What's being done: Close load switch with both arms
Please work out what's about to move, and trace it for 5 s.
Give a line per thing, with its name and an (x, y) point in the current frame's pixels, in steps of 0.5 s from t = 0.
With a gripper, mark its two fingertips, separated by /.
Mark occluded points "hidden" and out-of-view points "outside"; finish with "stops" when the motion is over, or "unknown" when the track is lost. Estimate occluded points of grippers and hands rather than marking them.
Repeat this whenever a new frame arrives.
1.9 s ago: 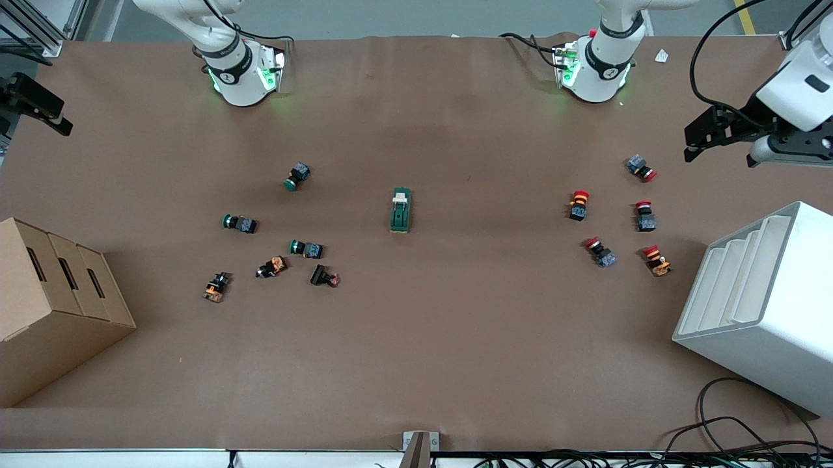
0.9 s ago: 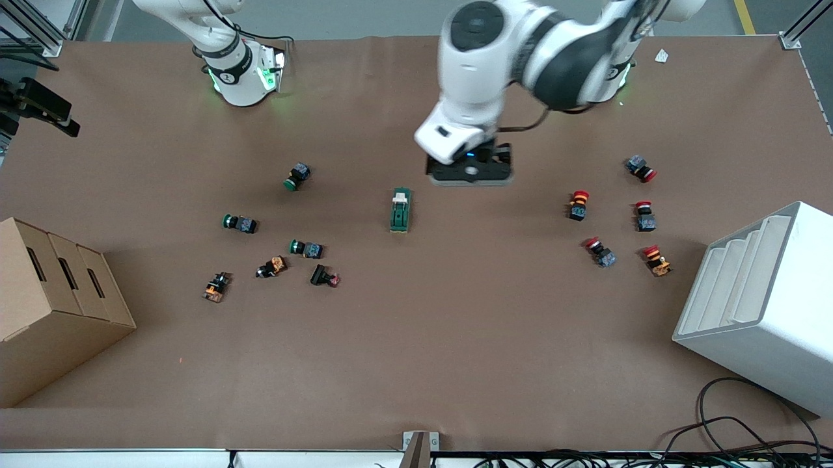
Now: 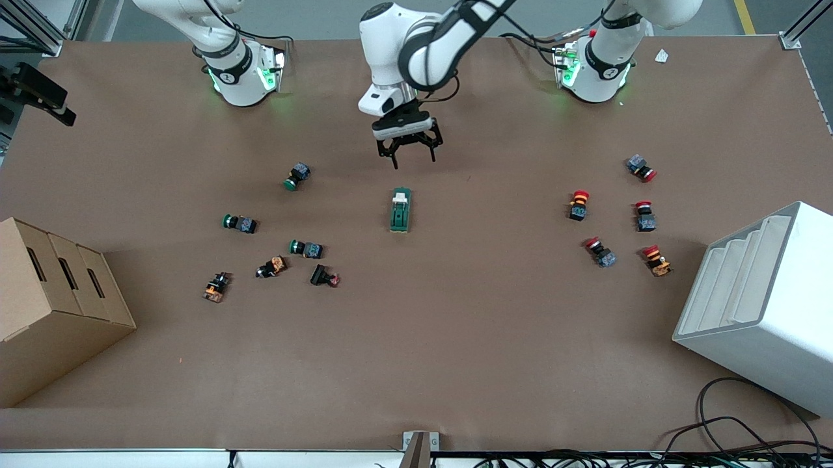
robot's left gripper: (398, 167)/(432, 160) (388, 178)/(420, 174) (386, 184)/(417, 183) (387, 193)/(418, 195) stops
robot's right gripper: (14, 120)/(73, 121) (18, 132)/(75, 134) (45, 168)/(99, 174) (120, 163)/(162, 181) (201, 175)/(235, 203) (296, 193)/(322, 224) (359, 206)/(380, 235) (382, 197)/(402, 223) (393, 188)/(412, 211) (395, 188)/(414, 211) (397, 193)/(416, 216)

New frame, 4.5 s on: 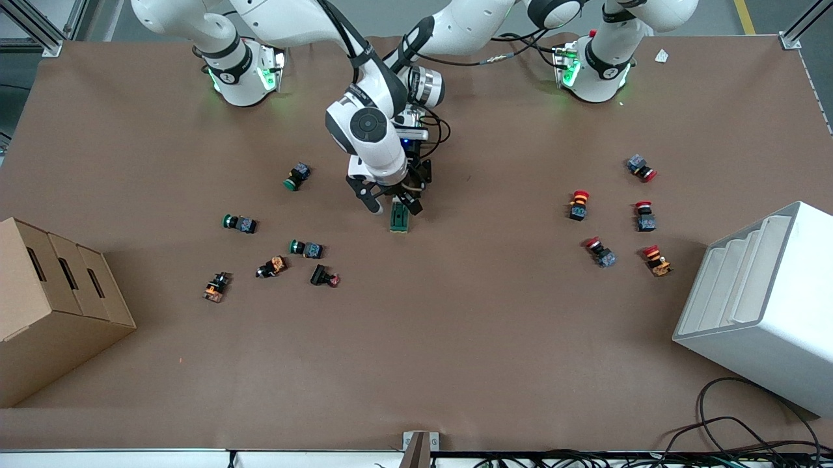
white lever of green load switch: (400, 198) hidden hidden (398, 218) (398, 221) hidden hidden (398, 226) stops
robot's right gripper: (395, 188)/(414, 211) (397, 194)/(416, 216) (398, 195)/(416, 219) (392, 219)/(409, 245) (394, 220)/(410, 246) (395, 224)/(412, 249) (397, 229)/(414, 254) (365, 255)/(386, 280) (273, 278)/(301, 299) (143, 270)/(183, 277) (64, 231)/(113, 235)

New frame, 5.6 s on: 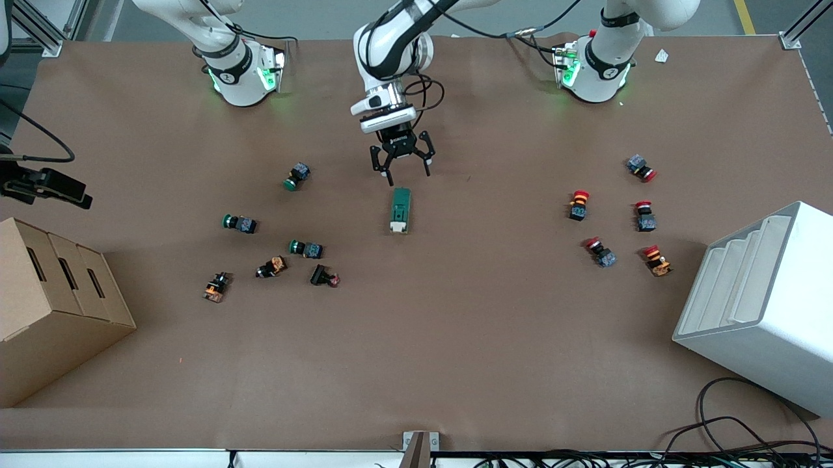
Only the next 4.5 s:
robot's left gripper: (394, 186)/(427, 177) (403, 192)/(438, 176) (426, 225)/(466, 206) (461, 228)/(505, 209) (498, 235)/(545, 217) (548, 241)/(601, 228) (642, 211)/(700, 210) (689, 174)/(744, 178) (693, 153)/(750, 157) (691, 141)/(747, 145)
robot's right gripper: (35, 199)/(88, 203) (22, 189)/(77, 194) (26, 184)/(80, 188) (24, 178)/(79, 183) (16, 163)/(72, 167) (14, 134)/(70, 138) (15, 119)/(72, 123) (18, 124)/(75, 128) stops

